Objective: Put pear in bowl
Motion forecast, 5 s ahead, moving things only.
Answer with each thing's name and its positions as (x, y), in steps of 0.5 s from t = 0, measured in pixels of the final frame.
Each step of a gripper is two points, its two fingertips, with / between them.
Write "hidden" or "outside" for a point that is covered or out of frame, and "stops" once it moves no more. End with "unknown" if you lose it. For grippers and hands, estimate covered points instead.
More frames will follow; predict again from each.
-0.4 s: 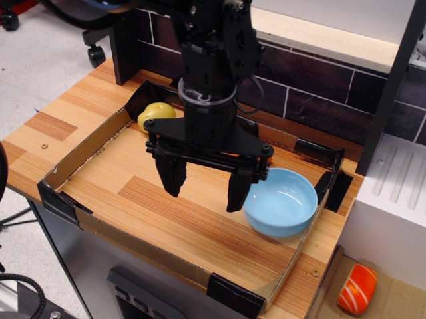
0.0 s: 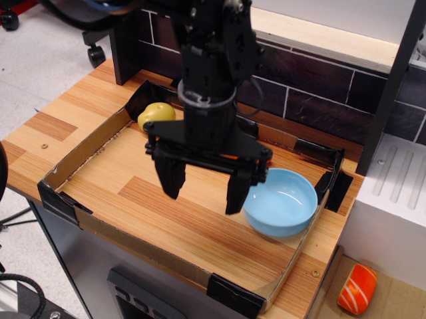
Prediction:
green pear: hidden hidden hidden (192, 134) (192, 134) (198, 133) (200, 134) (216, 93) (247, 116) (275, 171) (284, 213)
black robot gripper: (173, 198)/(231, 213) (169, 173)/(224, 183) (164, 148)/(217, 154) (160, 123)/(210, 124) (168, 130)/(216, 130) (176, 140)/(222, 141) (182, 144)/(220, 144) (194, 105)/(237, 101) (224, 128)/(270, 126) (250, 181)/(298, 186) (247, 194)/(304, 205)

